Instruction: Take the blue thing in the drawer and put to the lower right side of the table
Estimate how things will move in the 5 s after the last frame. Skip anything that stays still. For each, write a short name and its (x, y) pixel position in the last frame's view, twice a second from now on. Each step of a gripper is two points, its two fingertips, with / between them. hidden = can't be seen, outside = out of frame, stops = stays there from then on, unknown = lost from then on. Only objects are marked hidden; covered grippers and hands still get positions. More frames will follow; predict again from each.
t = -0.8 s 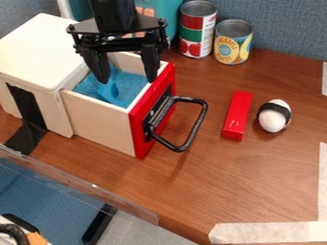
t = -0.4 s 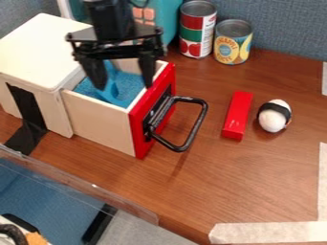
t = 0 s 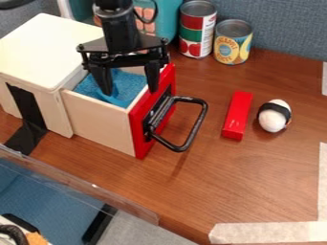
blue arch block: (107, 81) (107, 81) (107, 81) (107, 81) (108, 82) (113, 84) (131, 92) (145, 88) (162, 92) (193, 124) (224, 157)
wooden drawer with red front: (124, 104) (124, 104) (124, 104) (124, 104) (124, 104) (126, 105) (134, 114) (138, 118) stops
blue cloth: (111, 88) (111, 88) (111, 88) (111, 88) (111, 88) (114, 89) (122, 98) (126, 102) stops
black robot gripper: (108, 95)/(154, 92) (102, 87)/(145, 81) (97, 84)/(138, 77) (93, 90)/(134, 84) (95, 91)/(132, 88) (105, 87)/(125, 87) (111, 86)/(125, 85) (115, 78)/(129, 75) (131, 81)/(145, 77) (164, 108)/(178, 106) (197, 136)/(212, 135)

